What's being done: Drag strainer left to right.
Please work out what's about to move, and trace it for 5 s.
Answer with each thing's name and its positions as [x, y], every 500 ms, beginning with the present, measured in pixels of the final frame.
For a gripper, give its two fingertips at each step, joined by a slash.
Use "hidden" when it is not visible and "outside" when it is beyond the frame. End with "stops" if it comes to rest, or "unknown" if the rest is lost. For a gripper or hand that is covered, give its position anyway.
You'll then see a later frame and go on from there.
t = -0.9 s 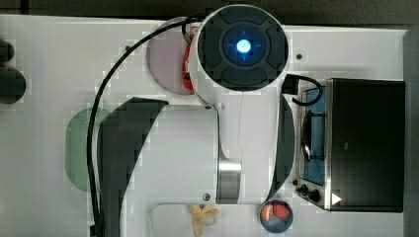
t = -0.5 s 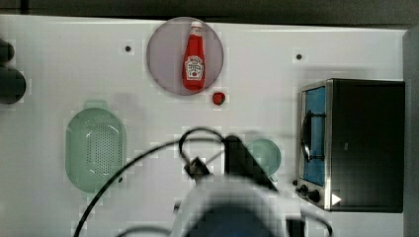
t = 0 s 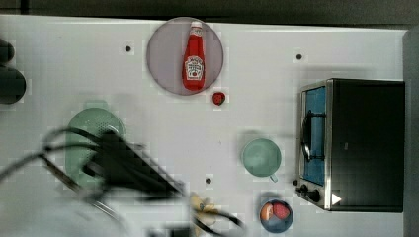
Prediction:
green oval strainer: [96, 150] [96, 150] [96, 150] [96, 150] [97, 150] [100, 149] [118, 148] [143, 146] [167, 147] [191, 150] [203, 151]
gripper: [173, 194]/[131, 155] [100, 183]/[69, 156] [84, 171]/[70, 140] [101, 180]/[97, 152] [103, 170]/[101, 143] [120, 163]/[120, 137] [131, 162]/[132, 136] [159, 162]/[162, 135] [187, 157]/[189, 131] [208, 163]/[209, 138] [228, 158]/[229, 133]

